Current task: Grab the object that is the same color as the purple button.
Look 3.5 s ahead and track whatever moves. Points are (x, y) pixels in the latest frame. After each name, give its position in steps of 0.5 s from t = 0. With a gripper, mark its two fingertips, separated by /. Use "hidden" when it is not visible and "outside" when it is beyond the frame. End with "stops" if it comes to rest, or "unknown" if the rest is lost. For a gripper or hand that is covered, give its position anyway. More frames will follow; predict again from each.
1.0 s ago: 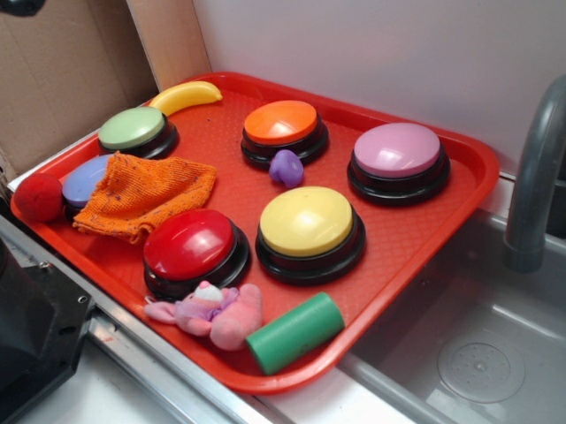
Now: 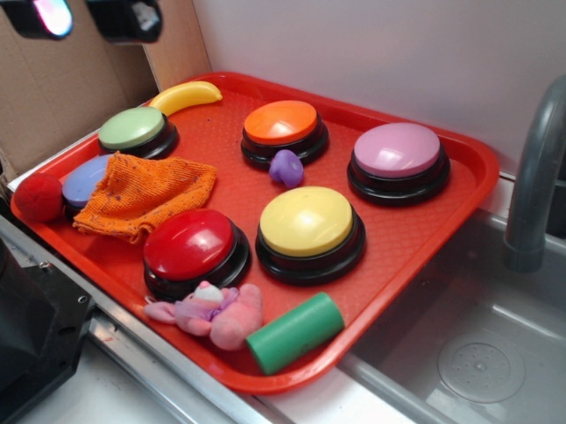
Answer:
small purple rubber duck: (286, 169) (286, 169) (286, 169) (286, 169) (284, 169) (280, 169) (272, 170) (234, 110)
robot's right gripper: (65, 41)/(136, 41) (155, 88)/(228, 72) (207, 132)/(274, 114) (238, 169)/(302, 154) (254, 186)/(318, 175) (260, 191)/(309, 182) (262, 185)/(294, 178) (219, 104)/(249, 103)

